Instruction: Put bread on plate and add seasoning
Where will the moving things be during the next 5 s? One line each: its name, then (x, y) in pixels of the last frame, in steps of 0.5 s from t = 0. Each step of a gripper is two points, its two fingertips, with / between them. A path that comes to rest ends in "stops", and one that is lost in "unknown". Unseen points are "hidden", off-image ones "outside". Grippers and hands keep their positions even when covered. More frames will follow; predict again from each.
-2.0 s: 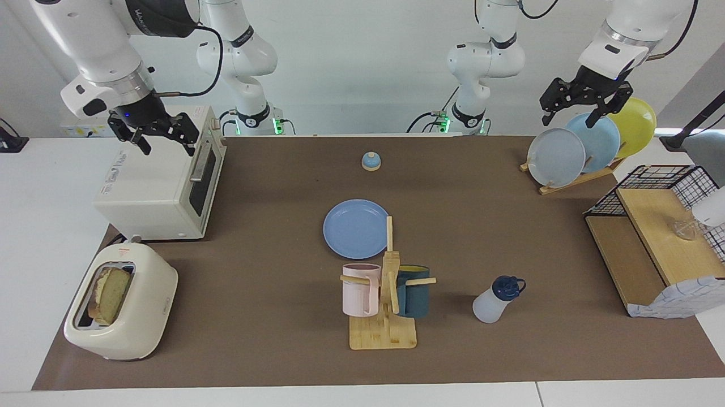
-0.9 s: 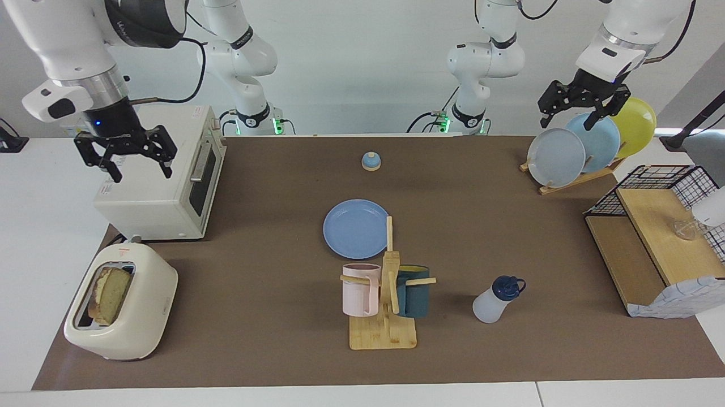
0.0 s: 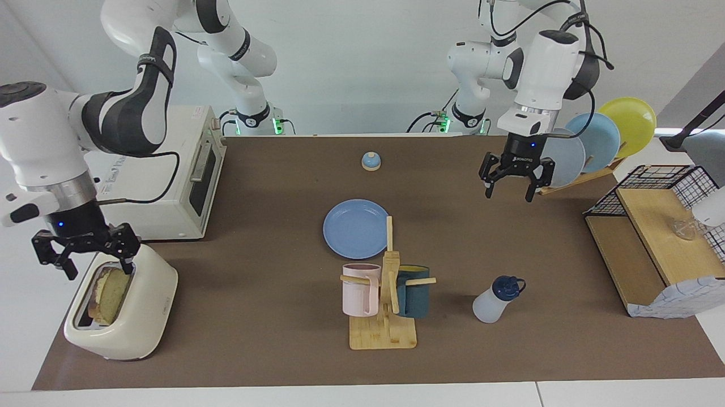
slice of bread: (109, 297) (109, 297) (128, 284) (171, 245) (241, 211) (325, 207) (359, 221) (365, 227) (362, 222) (353, 222) (349, 220)
squeeze bottle with blue cap: (496, 301) (496, 301) (496, 301) (496, 301) (499, 302) (502, 304) (508, 305) (524, 295) (524, 262) (501, 224) (465, 194)
robot's left gripper: (492, 196)/(529, 199) (470, 243)/(504, 247) (475, 278)/(507, 278) (477, 299)/(511, 296) (485, 311)/(520, 307) (485, 314)/(518, 311) (495, 318)/(516, 315) (511, 312)/(530, 310) (510, 269)/(531, 274) (487, 226)/(506, 237) (455, 194)/(469, 207)
robot's right gripper: (77, 277)/(128, 272) (81, 291)/(121, 287) (108, 292)/(113, 291) (117, 246)/(121, 245) (239, 192)/(242, 191) (326, 194)/(329, 194) (361, 208)/(364, 207) (362, 213)/(364, 212) (360, 209)/(362, 209) (341, 214)/(345, 213) (329, 215)/(350, 212)

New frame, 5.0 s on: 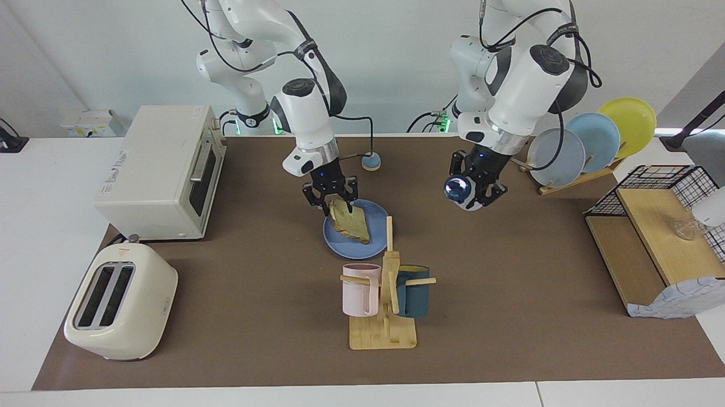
squeeze bottle with blue cap: (464, 193) (452, 176) (432, 162) (429, 159) (428, 157) stops
robot's left gripper: (455, 194)/(469, 207) (448, 176)/(456, 190) (429, 163)/(434, 177) (429, 160)/(432, 174) stops
robot's right gripper: (329, 215)/(351, 212) (317, 212)/(350, 209) (319, 206)/(354, 201) (334, 161)/(369, 153) (362, 131)/(390, 120) (382, 138)/(400, 131) (389, 140)/(404, 134) (394, 138)/(402, 134) (397, 136)/(400, 135) (398, 132)/(399, 132) (396, 133)/(411, 126)

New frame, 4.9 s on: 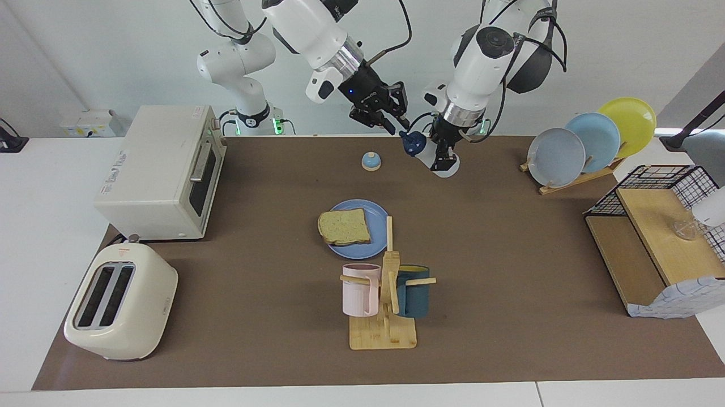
squeeze bottle with blue cap: (433, 154) (433, 154) (433, 154) (433, 154) (435, 155) (440, 158) (436, 166) (416, 174) (397, 180) (397, 185) (402, 198)
robot's left gripper: (431, 157)/(435, 171) (431, 157)/(435, 171) (432, 157)/(435, 171) (432, 157)/(435, 171) (431, 157)/(435, 171) (438, 160)/(442, 174) (446, 168)/(450, 180) (420, 179)/(423, 190) (407, 185)/(408, 195) (414, 186)/(412, 195) (420, 199)/(416, 208)
robot's right gripper: (396, 133)/(407, 128) (398, 135)/(409, 131) (401, 134)/(403, 133) (397, 137)/(399, 136) (360, 156)/(373, 153) (248, 174)/(286, 169) (188, 147)/(227, 144) (175, 151)/(216, 150) (169, 153)/(210, 153) (166, 155)/(207, 154) (158, 144)/(199, 145)

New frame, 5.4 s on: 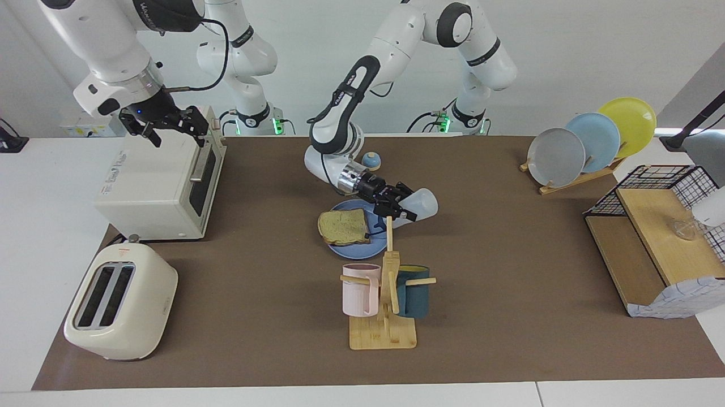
squeeze bottle with blue cap: (407, 209) (401, 207) (416, 214) (410, 212) (413, 214) (439, 218) (475, 232) (493, 250) (499, 259) (479, 275) (474, 287)
robot's left gripper: (424, 210)/(418, 219) (415, 207)/(407, 215) (438, 217)/(432, 226) (411, 208)/(403, 215) (434, 221)/(428, 230) (449, 216)/(452, 225) (486, 233)/(501, 241) (485, 260)/(503, 267) (488, 270)/(508, 274) (467, 286)/(486, 288) (463, 298)/(483, 301)

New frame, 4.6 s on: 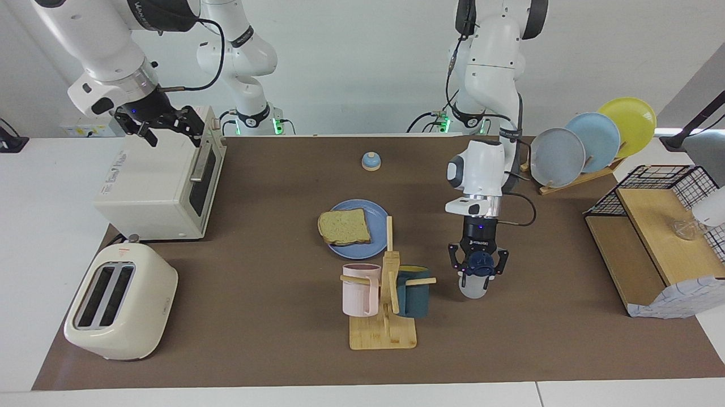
robot's left gripper: (466, 287)/(485, 290) (463, 298)/(483, 301) (462, 300)/(481, 303) (463, 300)/(486, 303) (456, 295)/(491, 300) (463, 269)/(498, 273) (434, 219)/(468, 228) (433, 197)/(466, 207) (489, 178)/(527, 184) (512, 163)/(551, 167) (524, 149)/(562, 147)

